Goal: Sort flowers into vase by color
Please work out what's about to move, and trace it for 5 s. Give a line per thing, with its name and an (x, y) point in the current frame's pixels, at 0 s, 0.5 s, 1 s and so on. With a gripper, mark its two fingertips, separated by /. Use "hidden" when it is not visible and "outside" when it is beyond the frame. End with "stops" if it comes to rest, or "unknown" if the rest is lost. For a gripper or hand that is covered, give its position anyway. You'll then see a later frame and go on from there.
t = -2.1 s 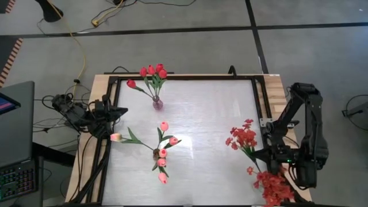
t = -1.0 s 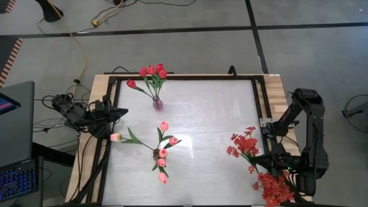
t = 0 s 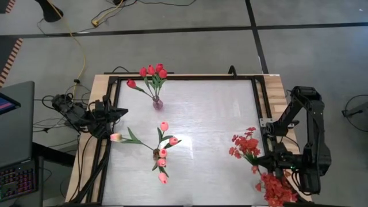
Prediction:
red blossom sprig: (246, 148) (245, 148) (246, 151) (248, 154) (250, 158) (249, 159) (251, 157) (248, 150) (244, 137) (237, 120) (234, 119)
robot's right gripper: (253, 161)/(253, 160) (252, 160)/(252, 159) (253, 164)/(253, 164) (254, 165)/(254, 164) (256, 168)/(256, 168) (255, 168)/(255, 167) (255, 165)/(255, 164) (254, 164)/(254, 163) (247, 150)/(247, 149) (244, 132)/(244, 132) (241, 130)/(241, 129)

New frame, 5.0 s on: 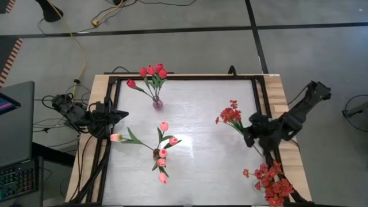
red blossom sprig: (234, 119) (228, 125) stops
clear vase with red blossoms: (272, 183) (272, 183) (272, 183) (272, 183) (272, 183) (272, 182) (272, 183) (271, 183) (269, 182) (267, 182) (261, 177)
robot's left gripper: (129, 114)/(129, 114) (130, 117)/(130, 117) (130, 120)/(130, 120) (129, 124)/(129, 124) stops
robot's right gripper: (241, 130)/(241, 129) (237, 127)/(240, 124) (239, 144)/(246, 140) (259, 162)/(260, 161) (256, 176)/(261, 172) (256, 186)/(267, 176) (261, 191)/(271, 181) (260, 193)/(269, 182) (263, 195)/(270, 185) (264, 191)/(268, 187) (256, 183)/(261, 179)

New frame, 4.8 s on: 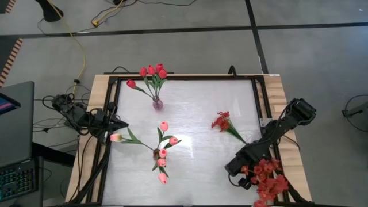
clear vase with red blossoms: (266, 182) (253, 169) (243, 157) (238, 151) stops
robot's left gripper: (129, 126)/(129, 126) (129, 126)/(129, 126) (129, 126)/(129, 126) (129, 127)/(129, 127) (128, 129)/(128, 129) (128, 130)/(128, 130) (128, 128)/(128, 128) (128, 129)/(128, 129) (128, 128)/(128, 128) (129, 124)/(129, 124) (127, 107)/(127, 107)
robot's right gripper: (260, 188)/(265, 183) (248, 176)/(253, 172) (237, 164)/(242, 161) (232, 161)/(239, 158) (231, 161)/(238, 158) (230, 161)/(239, 158) (228, 158)/(238, 156) (229, 146)/(239, 144) (231, 125)/(238, 119) (231, 125)/(236, 120) (231, 131)/(236, 123)

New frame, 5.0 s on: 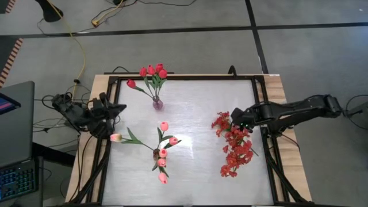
red blossom sprig: (228, 126) (228, 126) (228, 126) (229, 126) (224, 121) (230, 108) (254, 86) (254, 97) (254, 108) (253, 118) (249, 124)
robot's left gripper: (127, 107)/(127, 107) (126, 110)/(126, 110) (127, 114)/(127, 114) (128, 118)/(128, 118) stops
robot's right gripper: (231, 131)/(236, 123) (229, 133)/(234, 125) (229, 135)/(235, 127) (229, 135)/(235, 128) (230, 130)/(230, 130) (223, 118)/(223, 118) (247, 91)/(248, 90) (242, 112)/(243, 111) (249, 121)/(249, 120) (252, 127)/(252, 127) (249, 139)/(249, 138)

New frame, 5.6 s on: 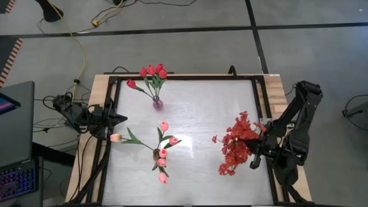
red blossom sprig: (244, 132) (242, 140) (238, 147) (236, 149) (237, 147) (238, 146) (240, 145) (239, 144) stops
robot's right gripper: (239, 137)/(239, 136) (237, 143)/(237, 143) (234, 149)/(234, 148) (232, 152)/(232, 151) (232, 153)/(233, 150) (232, 156)/(234, 148) (238, 159)/(238, 148) (242, 152)/(242, 142) (246, 152)/(245, 143) (252, 151)/(252, 143) (249, 142)/(251, 136)

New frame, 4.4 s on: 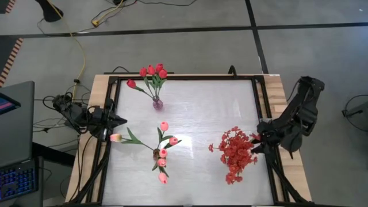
robot's left gripper: (127, 122)/(127, 122) (127, 122)/(127, 122) (127, 122)/(127, 122) (128, 115)/(128, 115) (127, 111)/(127, 111) (126, 110)/(126, 110) (132, 113)/(132, 113) (139, 119)/(139, 119) (143, 126)/(143, 126) stops
robot's right gripper: (250, 151)/(250, 143) (250, 145)/(252, 138) (241, 124)/(245, 120) (237, 112)/(243, 108) (231, 104)/(235, 99) (239, 100)/(239, 100) (241, 102)/(241, 102) (235, 109)/(235, 109) (231, 113)/(231, 112) (230, 116)/(230, 116) (230, 119)/(230, 117)

